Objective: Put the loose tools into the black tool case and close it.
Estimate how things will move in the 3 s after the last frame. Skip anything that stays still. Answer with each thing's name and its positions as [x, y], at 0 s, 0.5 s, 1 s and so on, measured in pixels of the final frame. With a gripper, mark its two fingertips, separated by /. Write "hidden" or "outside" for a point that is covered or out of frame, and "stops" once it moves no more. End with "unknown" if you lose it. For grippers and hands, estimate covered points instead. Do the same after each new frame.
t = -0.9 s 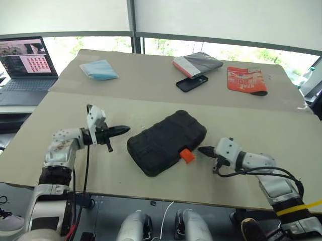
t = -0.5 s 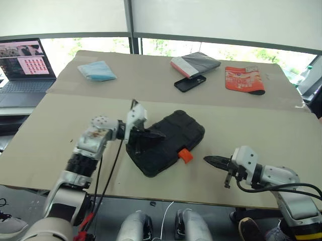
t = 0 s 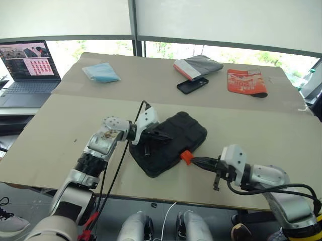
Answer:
orange tool case latch: [187, 157] [185, 159] [184, 157] [183, 154] [181, 152] [183, 152] [185, 152]
left gripper: [173, 138]/[172, 139] [172, 137]/[171, 139] [171, 136]/[170, 138] [170, 136]/[169, 138] [169, 137]/[168, 139] [155, 138]/[156, 142] [90, 137]/[103, 152]
right gripper: [191, 159]/[192, 161] [187, 161]/[188, 163] [184, 160]/[185, 161] [182, 158]/[183, 159] [182, 152]/[183, 153] [197, 151]/[196, 156] [245, 145]/[232, 164]

